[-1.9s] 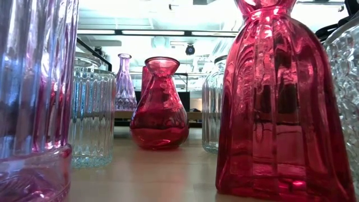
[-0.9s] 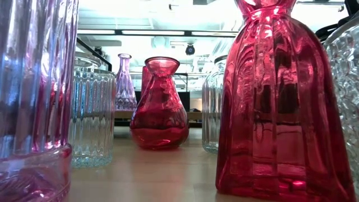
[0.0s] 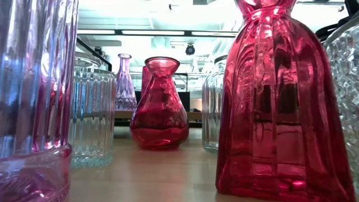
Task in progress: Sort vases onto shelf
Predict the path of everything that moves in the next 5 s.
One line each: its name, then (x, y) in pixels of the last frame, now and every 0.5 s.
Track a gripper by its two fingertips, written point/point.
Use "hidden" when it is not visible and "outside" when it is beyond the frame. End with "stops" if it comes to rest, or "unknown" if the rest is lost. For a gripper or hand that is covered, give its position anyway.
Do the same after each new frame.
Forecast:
robot's left gripper: outside outside outside outside outside outside (97, 0)/outside outside outside outside outside

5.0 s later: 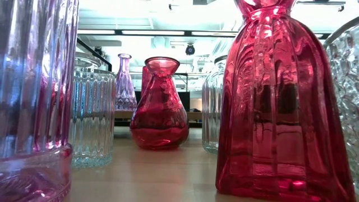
robot's right gripper: outside outside (232, 11)/(232, 15) (233, 34)/(231, 45) (238, 38)/(235, 48) (240, 52)/(237, 59) (241, 61)/(237, 67) (249, 71)/(246, 75) (248, 74)/(248, 75) (256, 56)/(256, 57) (246, 27)/(246, 27)

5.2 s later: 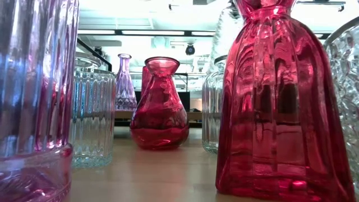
clear diamond-patterned vase: (225, 45) (206, 48) (201, 63) (195, 73) (190, 78) (190, 82) (189, 83) (188, 80) (186, 76) (188, 79) (188, 84)
robot's right gripper: (234, 18)/(234, 19) (214, 27)/(214, 27) (205, 40)/(205, 41) (198, 54)/(198, 54) (194, 59)/(194, 59) (194, 65)/(194, 65) (190, 65)/(189, 65) (190, 65)/(188, 65) (190, 56)/(188, 56) (191, 58)/(189, 59) (190, 63)/(188, 63)

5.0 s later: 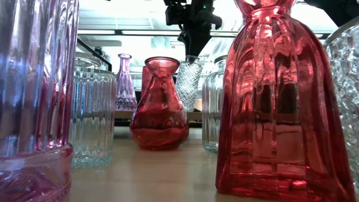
clear diamond-patterned vase: (188, 84) (188, 84) (188, 84) (188, 84) (188, 84) (187, 84) (186, 84) (183, 85) stops
robot's right gripper: (190, 63)/(188, 63) (190, 64)/(188, 64) (191, 64)/(188, 64) (194, 64)/(190, 65) (189, 62)/(185, 63) (187, 62)/(185, 63) (186, 61)/(183, 62) (181, 60)/(179, 60) (179, 60)/(177, 60) (176, 52)/(175, 52) (182, 24)/(182, 25)

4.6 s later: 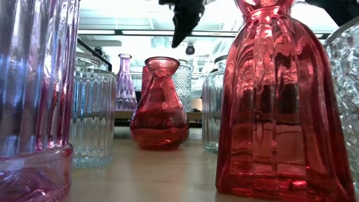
red pear-shaped vase: (160, 105) (160, 105) (160, 105) (160, 105) (160, 105) (160, 105) (159, 105) (158, 105) (157, 104) (152, 104) (150, 86)
robot's left gripper: outside outside outside outside outside (136, 17)/(134, 5) (150, 58)/(149, 49) (156, 65)/(157, 56) (155, 77)/(156, 66) (156, 80)/(157, 74) (151, 65)/(151, 63)
robot's right gripper: (175, 45)/(174, 46) (184, 20)/(184, 22) (204, 1)/(205, 5) outside outside outside outside/(295, 0) outside stops

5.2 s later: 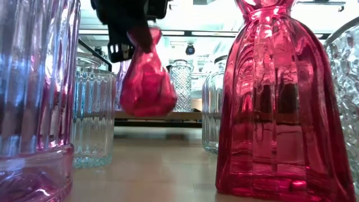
red pear-shaped vase: (148, 75) (144, 72) (148, 83) (148, 85) (148, 85) (151, 85) stops
robot's left gripper: (150, 48)/(150, 46) (145, 50)/(145, 49) (150, 63)/(150, 62) (150, 68)/(151, 66) (148, 70)/(151, 66) (155, 67)/(159, 62) (160, 53)/(163, 48) (155, 21)/(157, 15) outside outside outside
robot's right gripper: outside outside outside outside outside outside outside outside outside outside (149, 25)/(153, 40)

